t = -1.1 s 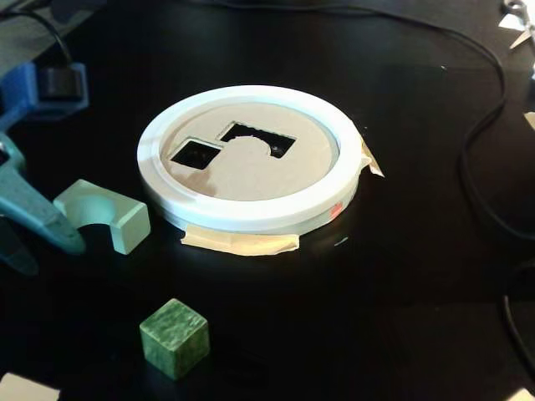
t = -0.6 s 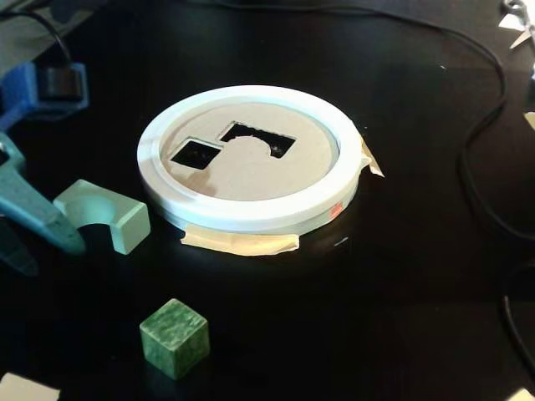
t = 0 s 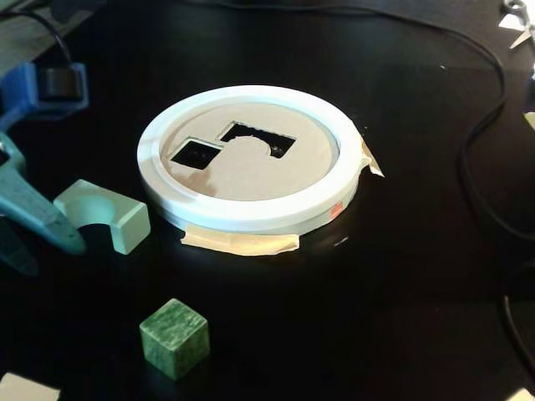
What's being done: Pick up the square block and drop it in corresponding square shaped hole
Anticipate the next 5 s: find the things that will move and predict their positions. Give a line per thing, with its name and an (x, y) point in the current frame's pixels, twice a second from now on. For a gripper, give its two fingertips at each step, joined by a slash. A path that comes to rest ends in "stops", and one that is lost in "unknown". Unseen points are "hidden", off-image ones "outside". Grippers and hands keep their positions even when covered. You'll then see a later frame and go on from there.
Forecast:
green marbled cube: (175, 338) (175, 338) (175, 338) (175, 338) (175, 338) (175, 338) (175, 338) (175, 338) (171, 336) (156, 327) (156, 251)
gripper: (37, 243)/outside (37, 243)/outside (38, 242)/outside (42, 176)/outside (116, 213)/(9, 181) (137, 282)/(20, 204) (158, 288)/(38, 209) (154, 303)/(39, 218) (149, 314)/(62, 247) (149, 323)/(107, 291) (155, 288)/(112, 260)

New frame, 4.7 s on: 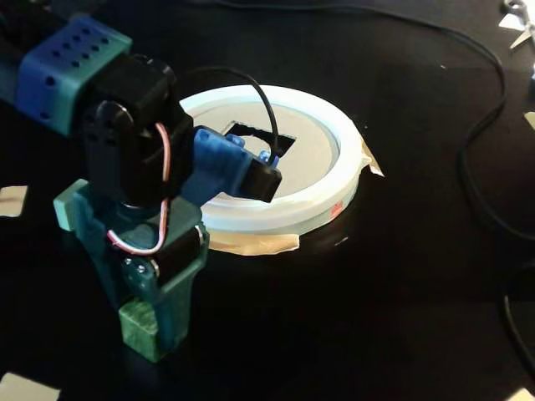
green marbled cube: (152, 324) (159, 203) (170, 115) (188, 124) (191, 137) (194, 148) (194, 148) (195, 148) stops
gripper: (149, 323)/(107, 291) (145, 233)/(103, 208) (175, 122)/(130, 111) (192, 133)/(149, 124) (191, 137)/(148, 128) (191, 116)/(75, 92) (168, 105)/(46, 72) (201, 116)/(84, 94) (201, 131)/(84, 105) (199, 137)/(79, 111) (169, 86)/(44, 65)

